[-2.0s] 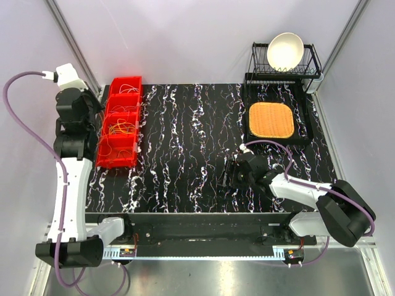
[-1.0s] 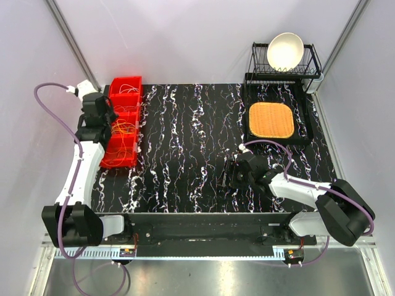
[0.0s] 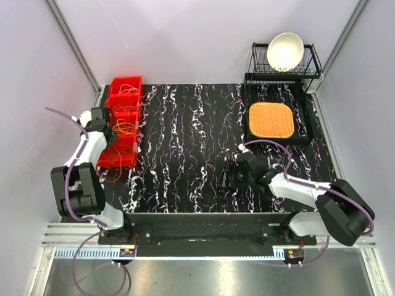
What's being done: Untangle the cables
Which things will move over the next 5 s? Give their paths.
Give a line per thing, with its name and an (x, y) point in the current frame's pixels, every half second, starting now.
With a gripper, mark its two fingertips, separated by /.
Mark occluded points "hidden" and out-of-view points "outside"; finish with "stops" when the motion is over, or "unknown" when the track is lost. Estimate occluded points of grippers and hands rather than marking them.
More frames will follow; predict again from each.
orange cable: (116, 162) (116, 162) (116, 160) (116, 159) (116, 159) (116, 159) (116, 159) (118, 153) (116, 149) (117, 150) (119, 153)
left gripper: (117, 137)/(111, 141) (115, 132)/(107, 142) (124, 156)/(114, 166) (130, 168)/(120, 177) (127, 171)/(119, 178) (129, 168)/(120, 175) (126, 168)/(123, 171) (117, 144)/(114, 146) (115, 133)/(112, 135) (120, 140)/(117, 142) (125, 149)/(122, 151)

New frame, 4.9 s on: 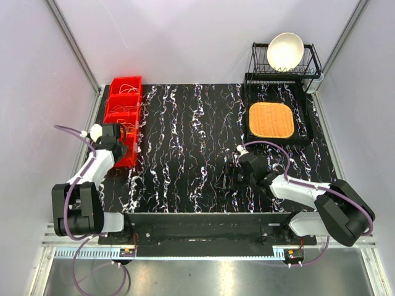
left gripper: (125, 152)/(122, 154) (124, 139)/(121, 142) (123, 138)/(119, 142) (126, 153)/(120, 157) (129, 161)/(121, 167) (131, 155)/(127, 163) (133, 135)/(136, 147) (134, 128)/(143, 147) (135, 137)/(145, 161) (137, 139)/(148, 163) (138, 139)/(150, 163)
right gripper: (216, 187)/(225, 163) (216, 187)/(225, 163) (216, 187)/(225, 163) (216, 187)/(225, 163) (216, 187)/(225, 163) (216, 187)/(225, 163) (216, 187)/(225, 163) (215, 184)/(224, 160) (232, 168)/(239, 149) (259, 152)/(274, 146) (273, 145)/(308, 156)

